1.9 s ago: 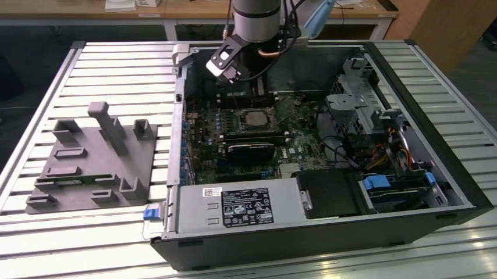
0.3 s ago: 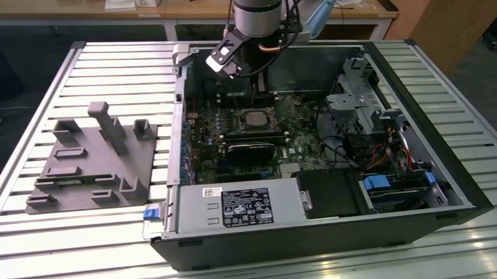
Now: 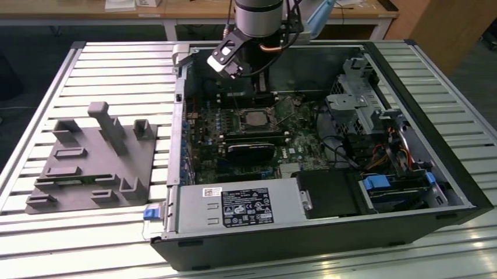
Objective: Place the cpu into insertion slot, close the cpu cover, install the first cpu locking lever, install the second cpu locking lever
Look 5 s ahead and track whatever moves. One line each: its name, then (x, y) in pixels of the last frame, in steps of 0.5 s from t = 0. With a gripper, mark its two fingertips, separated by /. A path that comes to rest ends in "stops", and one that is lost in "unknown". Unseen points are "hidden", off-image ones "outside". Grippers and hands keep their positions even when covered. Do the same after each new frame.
gripper: (260, 107)/(260, 107) (263, 107)/(263, 107) (265, 106)/(265, 106) (268, 106)/(268, 106) (272, 106)/(272, 105) (276, 105)/(276, 105) (282, 104)/(282, 104) (287, 104)/(287, 104) (293, 103)/(293, 103) (297, 103)/(297, 103) (300, 103)/(300, 103)

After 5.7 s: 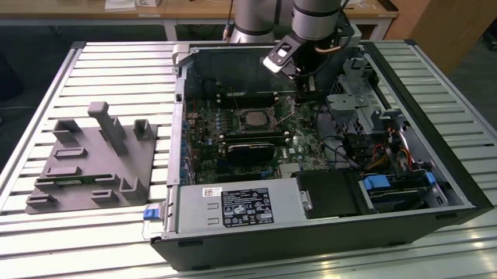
metal CPU locking lever: (285, 117) (285, 117) (285, 117) (283, 116) (282, 115) (280, 114) (278, 113) (276, 113) (275, 113) stops
gripper: (299, 105)/(299, 105) (299, 107)/(299, 107) (299, 107)/(299, 107) (295, 108)/(295, 108) (289, 109)/(289, 108) (288, 109)/(288, 108) (287, 109)/(287, 109) (283, 109)/(283, 109) (280, 109)/(280, 109) (276, 109)/(276, 109) (272, 110)/(272, 109)

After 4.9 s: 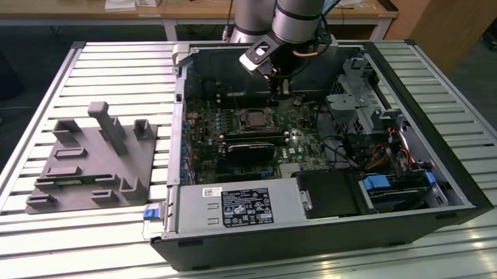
gripper: (273, 110)/(273, 109) (270, 110)/(269, 110) (268, 111)/(268, 111) (267, 113)/(267, 112) (266, 114)/(266, 114) (264, 115)/(264, 115) (259, 116)/(259, 116) stops

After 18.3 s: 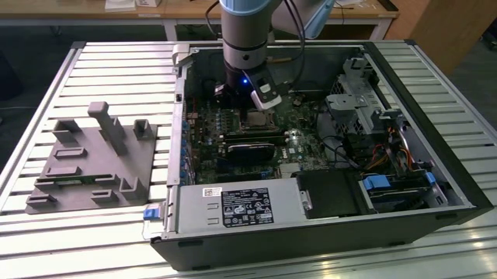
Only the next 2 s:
gripper: (245, 120)/(244, 120) (245, 119)/(244, 119) (248, 118)/(248, 118) (255, 118)/(254, 118) (258, 118)/(258, 118)

